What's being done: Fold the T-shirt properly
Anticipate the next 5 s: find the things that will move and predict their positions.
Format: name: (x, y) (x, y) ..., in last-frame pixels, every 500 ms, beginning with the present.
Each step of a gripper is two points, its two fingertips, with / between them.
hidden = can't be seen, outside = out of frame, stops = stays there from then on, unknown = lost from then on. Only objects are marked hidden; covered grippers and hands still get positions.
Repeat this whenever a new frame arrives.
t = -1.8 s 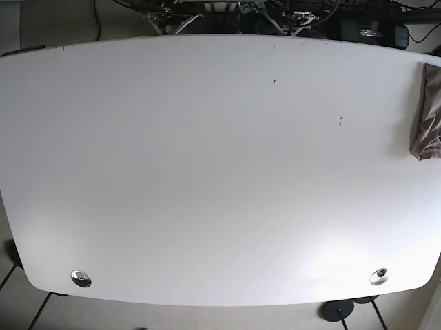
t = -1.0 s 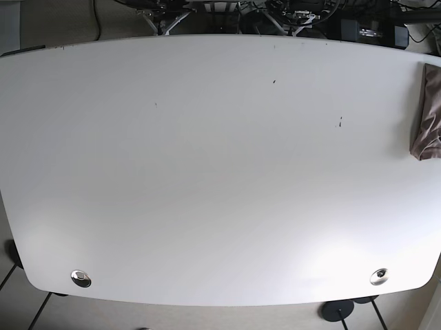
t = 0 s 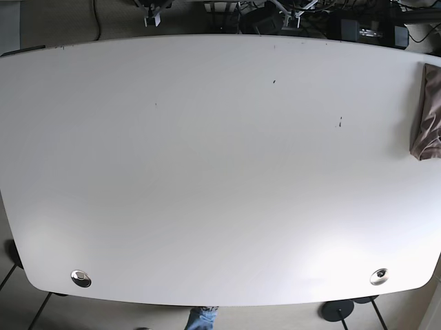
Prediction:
navy striped T-shirt: hidden hidden (215, 210) (212, 200) (209, 192) (209, 192) (209, 192) (213, 179) (219, 166) (224, 155) (227, 149)
folded mauve garment: (429, 113) (429, 113) (429, 113) (429, 113) (429, 113) (429, 113) (429, 113) (429, 113) (429, 113) (429, 113) (430, 130)
robot's left gripper: (296, 12)/(276, 9) (296, 12)/(276, 9) (297, 12)/(276, 9) (336, 9)/(309, 4) (359, 69)/(329, 66) (364, 108)/(323, 106) (355, 105)/(316, 102) (350, 115)/(310, 112) (348, 117)/(308, 114) (348, 117)/(308, 114) (349, 121)/(308, 118)
robot's right gripper: (167, 8)/(164, 8) (167, 16)/(164, 16) (169, 7)/(167, 7) outside (135, 46)/(132, 47) (149, 137)/(115, 139) (154, 214)/(125, 214) (168, 182)/(165, 182) (191, 126)/(186, 128) (186, 146)/(154, 153) (179, 145)/(154, 145)

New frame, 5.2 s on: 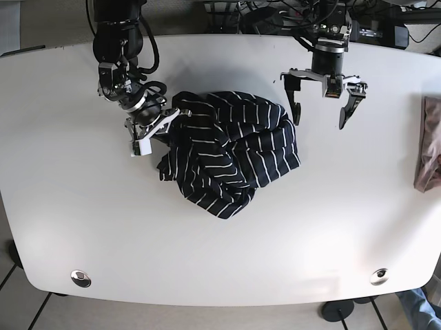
navy striped T-shirt: (227, 149) (202, 190) (191, 220) (187, 230) (186, 231) (181, 237) (226, 267) (303, 303) (269, 205) (267, 172) (269, 159)
folded mauve garment: (431, 146) (434, 232) hidden hidden hidden hidden hidden hidden hidden hidden hidden
robot's left gripper: (343, 119)/(302, 116) (323, 105)/(284, 92) (325, 143)/(284, 131) (289, 177)/(253, 164) (249, 194)/(216, 181) (248, 198)/(247, 198) (345, 296)/(344, 295) (429, 323)/(428, 323) (351, 142)/(351, 141) (366, 81)/(365, 81) (386, 52)/(356, 49)
robot's right gripper: (177, 146)/(175, 147) (184, 255)/(181, 256) outside outside outside outside outside outside (129, 181)/(127, 181) (131, 124)/(129, 123) (134, 115)/(132, 115)

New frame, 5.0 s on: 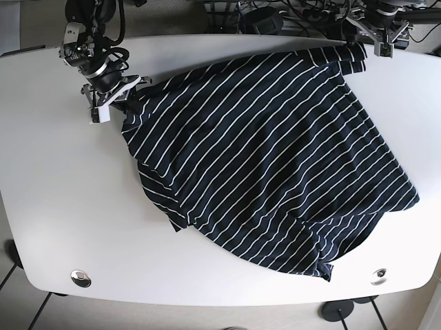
navy striped T-shirt: (269, 159) (269, 161) (269, 161) (269, 152) (264, 138) (258, 125) (259, 124) (260, 124) (249, 158) (232, 214) (227, 242)
robot's left gripper: (386, 52)/(356, 49) (426, 147)/(400, 150) (392, 179)/(372, 185) (397, 137)/(396, 137) (380, 72)/(379, 72) (419, 146)/(393, 148) (396, 182)/(377, 188) (340, 197)/(340, 197) (370, 197)/(369, 197) (373, 269)/(372, 269) outside
robot's right gripper: (134, 115)/(132, 115) (133, 129)/(131, 129) (137, 131)/(135, 132) (106, 137)/(104, 137) (91, 139)/(90, 139) (95, 139)/(93, 139) (101, 139)/(99, 138) (99, 141)/(97, 141) (104, 141)/(102, 141) (76, 236)/(74, 236) outside

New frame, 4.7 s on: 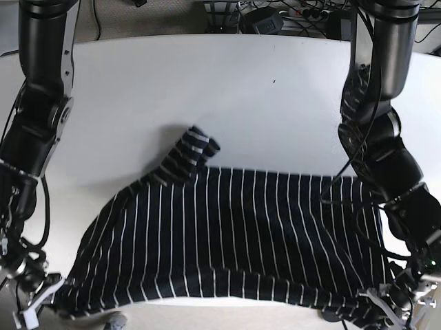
navy striped T-shirt: (225, 237) (229, 245) (232, 217) (234, 166) (235, 145) (236, 145) (236, 145) (236, 144) (238, 170) (242, 215) (246, 259)
robot's left gripper: (378, 328)/(377, 328) (399, 315)/(398, 315) (381, 155)/(380, 155) (389, 105)/(373, 101) (406, 151)/(382, 147) (407, 166)/(386, 166) (399, 172)/(373, 177) (371, 170)/(370, 170) (382, 205)/(382, 204) outside outside
robot's right gripper: (68, 307)/(66, 307) (59, 308)/(57, 308) (92, 132)/(90, 132) (111, 84)/(87, 88) (115, 161)/(86, 160) (122, 160)/(120, 160) (121, 160)/(119, 160) (121, 160)/(120, 160) (116, 181)/(114, 181) outside outside

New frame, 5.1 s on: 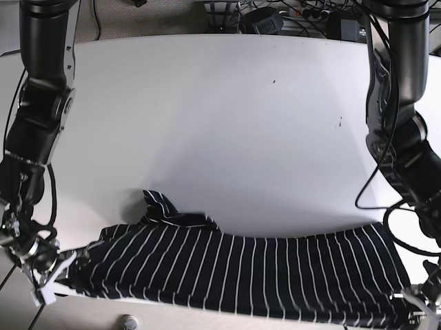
navy striped T-shirt: (247, 268) (229, 276) (211, 284) (193, 292) (236, 236) (229, 155) (230, 135) (229, 127) stops
robot's left gripper: outside (385, 173)/(384, 173) (356, 269)/(356, 269) outside (398, 239)/(397, 239) (399, 117)/(398, 117) (407, 109)/(399, 108) (426, 130)/(401, 126) (390, 114)/(369, 109) (397, 127)/(378, 125) (397, 128)/(377, 125)
robot's right gripper: (81, 289)/(79, 289) (82, 153)/(80, 153) (92, 234)/(90, 234) outside (71, 200)/(70, 200) (89, 96)/(88, 96) (97, 74)/(96, 74) (90, 66)/(65, 71) (119, 70)/(99, 76) (102, 123)/(81, 124) (108, 141)/(86, 141)

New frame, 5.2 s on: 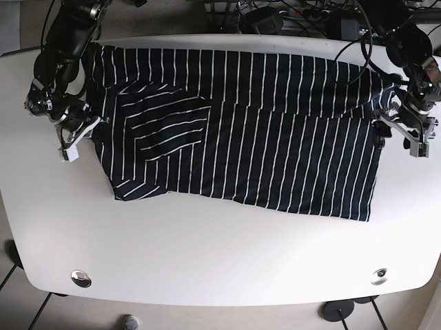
navy striped T-shirt: (231, 127) (231, 127) (232, 122) (233, 117) (224, 263) (224, 299) (223, 184) (229, 141) (230, 129) (231, 126) (232, 126)
robot's left gripper: (409, 152)/(383, 152) (388, 183)/(364, 189) (345, 187)/(338, 188) (355, 183)/(354, 183) (384, 320)/(383, 320) outside (375, 172)/(374, 172) (386, 101)/(385, 101) (402, 118)/(381, 113) (406, 157)/(384, 152) (401, 174)/(381, 173)
robot's right gripper: (104, 139)/(102, 139) (105, 140)/(104, 140) (105, 140)/(103, 140) (99, 138)/(98, 139) (73, 281)/(72, 281) (55, 323)/(53, 323) (75, 137)/(74, 137) (87, 69)/(78, 71) (82, 109)/(51, 114) (112, 160)/(85, 161) (111, 153)/(110, 153)

